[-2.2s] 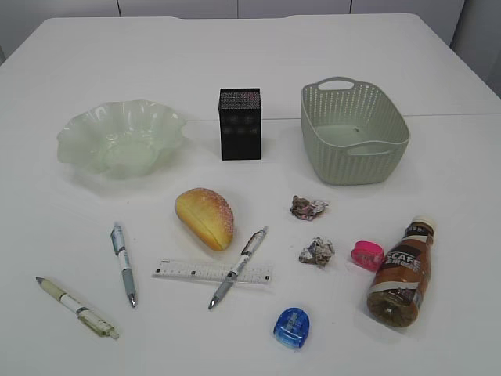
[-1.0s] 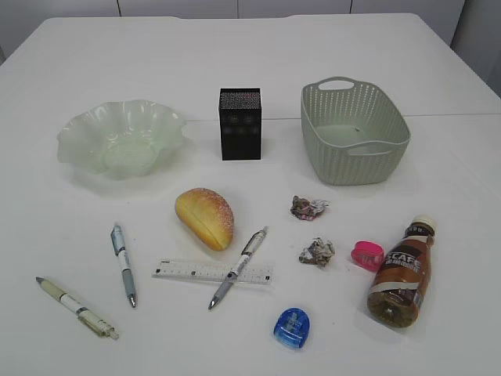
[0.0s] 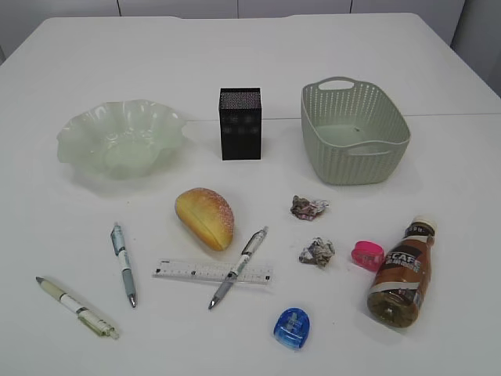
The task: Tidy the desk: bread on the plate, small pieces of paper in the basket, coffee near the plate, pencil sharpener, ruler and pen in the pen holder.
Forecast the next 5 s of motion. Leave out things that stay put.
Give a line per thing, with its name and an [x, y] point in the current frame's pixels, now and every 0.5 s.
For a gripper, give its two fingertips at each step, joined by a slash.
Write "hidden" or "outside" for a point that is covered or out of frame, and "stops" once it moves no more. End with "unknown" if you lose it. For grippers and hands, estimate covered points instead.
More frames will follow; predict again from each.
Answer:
robot's left gripper: outside outside outside outside [50, 129]/[101, 98] [96, 107]/[137, 76] [180, 145]/[217, 115] [183, 192]/[219, 166] [191, 180]/[224, 154] [187, 223]/[227, 194] [197, 226]/[234, 195]

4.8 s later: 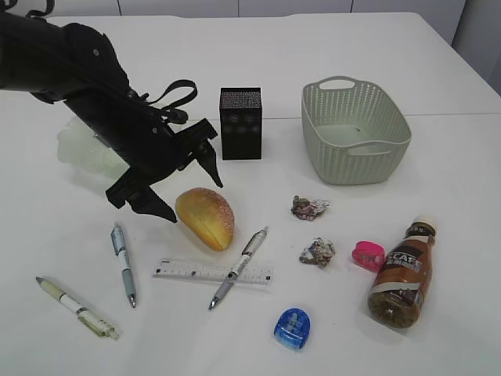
bread roll: [205, 219] [205, 219] [205, 219] [204, 220] [196, 215] [183, 206] [169, 187] [154, 162] [133, 144] [113, 126] [97, 114]
robot's left gripper: [190, 218]/[229, 188] [201, 224]/[236, 192] [202, 230]/[236, 200] [205, 237]/[235, 210] [215, 227]/[226, 218] [196, 217]/[209, 212] [164, 184]/[178, 183] [161, 168]/[175, 168] [93, 133]/[108, 132] [88, 108]/[102, 107] [106, 114]/[122, 113]

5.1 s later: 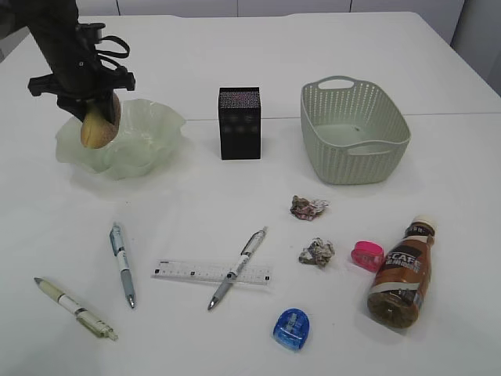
bread roll: [100, 120] [102, 124] [133, 132] [128, 132] stops
robot's left gripper: [107, 119]/[124, 118] [98, 121]/[137, 118] [99, 117]/[137, 114] [80, 64]/[117, 59] outside outside/[21, 31] outside outside outside stops
robot's right gripper: outside outside outside outside outside outside outside outside outside [439, 190]/[486, 193] [398, 190]/[438, 179]

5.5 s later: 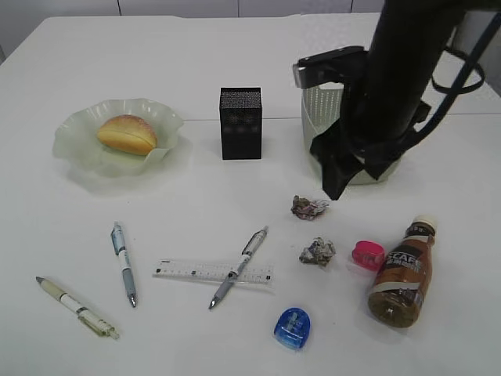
greyish crumpled paper: [317, 252] [317, 252] [317, 252] [317, 252] [317, 252] [316, 253] [315, 254] [301, 217] [291, 120] hidden hidden
robot's right gripper: [330, 196]/[366, 178] [311, 227]/[344, 208] [300, 252]/[331, 233] [301, 267]/[332, 248] [301, 267]/[331, 247] [307, 264]/[326, 252] [316, 258]/[317, 257] [303, 221]/[304, 221] [298, 123]/[298, 123] [380, 85]/[381, 85] [380, 100]/[385, 100]

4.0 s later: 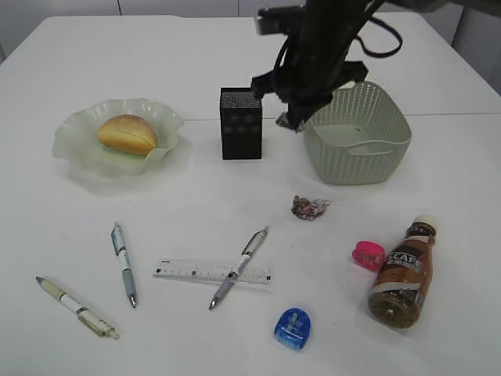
robot's right gripper: [298, 123]/[298, 123] [380, 85]/[381, 85] [380, 100]/[385, 100] [356, 102]/[396, 102] [348, 68]/[383, 73] [358, 88]/[396, 97] [366, 94]/[405, 99] [328, 147]/[360, 133] [310, 186]/[333, 168] [304, 213]/[323, 192] [301, 212]/[319, 191]

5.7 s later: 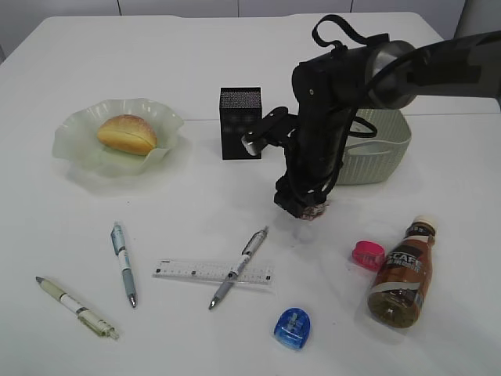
pinkish crumpled paper: [309, 208] [309, 208] [309, 208] [311, 208] [313, 210] [314, 191] [313, 162] [313, 133] [319, 129] [329, 140] [337, 147]
robot's right gripper: [295, 213]/[313, 191] [295, 213]/[312, 191] [296, 212]/[312, 192] [300, 206]/[307, 198] [303, 208]/[303, 207] [303, 205]/[304, 204] [301, 175]/[302, 174] [293, 122]/[294, 122] [341, 98]/[342, 98] [369, 88]/[370, 88] [345, 87]/[385, 87]

